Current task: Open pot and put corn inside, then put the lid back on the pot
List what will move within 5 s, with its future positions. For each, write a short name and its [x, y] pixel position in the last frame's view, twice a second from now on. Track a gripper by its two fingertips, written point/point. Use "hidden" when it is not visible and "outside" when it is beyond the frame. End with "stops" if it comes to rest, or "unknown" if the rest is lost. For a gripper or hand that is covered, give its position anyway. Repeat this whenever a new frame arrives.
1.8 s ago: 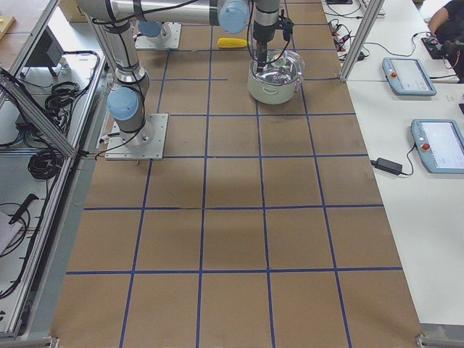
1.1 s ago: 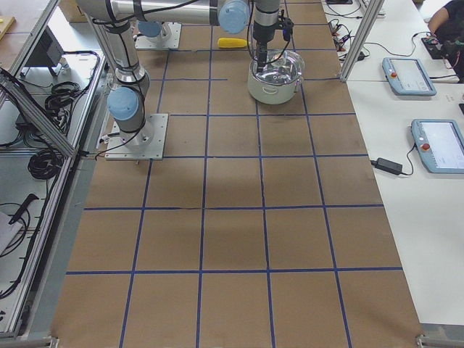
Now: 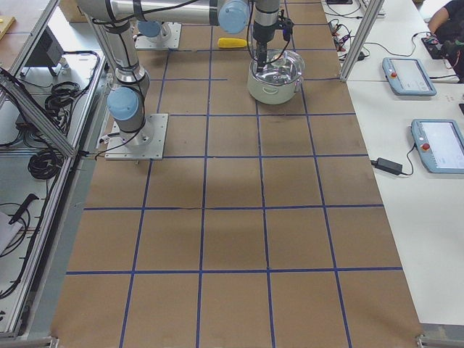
robot's right gripper: [259, 57]/[260, 72] [261, 56]/[262, 71] [271, 46]/[273, 60] [279, 43]/[281, 55] [279, 48]/[281, 59] [278, 51]/[280, 62] [277, 52]/[279, 63] [278, 53]/[279, 64] stops

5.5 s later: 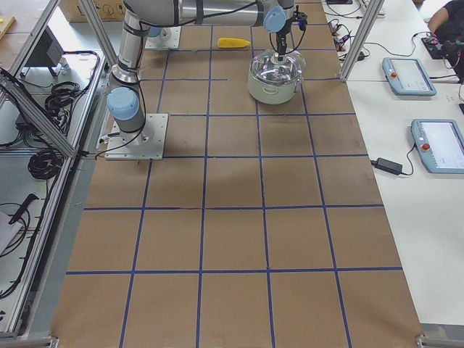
glass pot lid: [278, 65] [275, 72] [271, 79] [267, 85] [261, 84] [254, 81] [249, 79] [248, 77] stops
yellow corn cob: [233, 43] [233, 43] [233, 43] [233, 43] hidden hidden hidden [278, 39] [277, 46] [276, 58] [275, 68]
robot's left gripper: outside outside/[238, 8] [234, 22]/[234, 30] [231, 35]/[231, 44] [232, 38]/[231, 45] [235, 37]/[235, 41] [249, 30]/[249, 32] [269, 35]/[270, 38] [273, 49]/[274, 52] [273, 56]/[274, 59] [272, 59]/[274, 66]
robot's right gripper: [279, 54]/[280, 60] [280, 52]/[281, 59] [277, 64]/[277, 72] [270, 73]/[270, 82] [260, 72]/[261, 81] [256, 66]/[257, 75] [251, 68]/[252, 77] [250, 67]/[251, 76] [249, 63]/[250, 71] stops

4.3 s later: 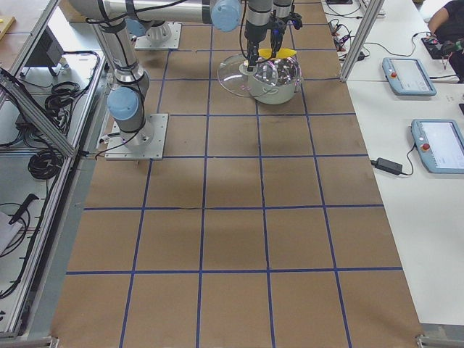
glass pot lid: [247, 75] [248, 75] [248, 75] [253, 72] [259, 69] [263, 67] [267, 65] [270, 64] [272, 65] stops
yellow corn cob: [277, 53] [275, 63] [274, 73] stops
robot's left gripper: [273, 53]/[274, 56] [273, 60]/[274, 63] [273, 53]/[275, 63] [273, 22]/[275, 31] outside outside stops
robot's right gripper: [250, 63]/[250, 71] [249, 63]/[250, 71] [250, 64]/[250, 72] [253, 62]/[254, 70] [259, 57]/[261, 64] [271, 53]/[273, 59] [271, 52]/[274, 59] [271, 53]/[273, 60] [272, 55]/[274, 61] stops

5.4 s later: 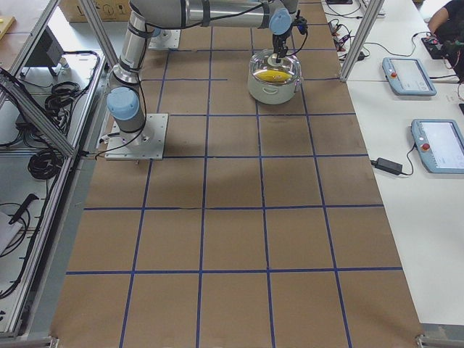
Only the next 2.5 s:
robot's right gripper: [275, 56]/[278, 62] [276, 57]/[278, 63] [277, 56]/[280, 63] [279, 51]/[283, 61] [286, 47]/[290, 60] [274, 54]/[276, 68]

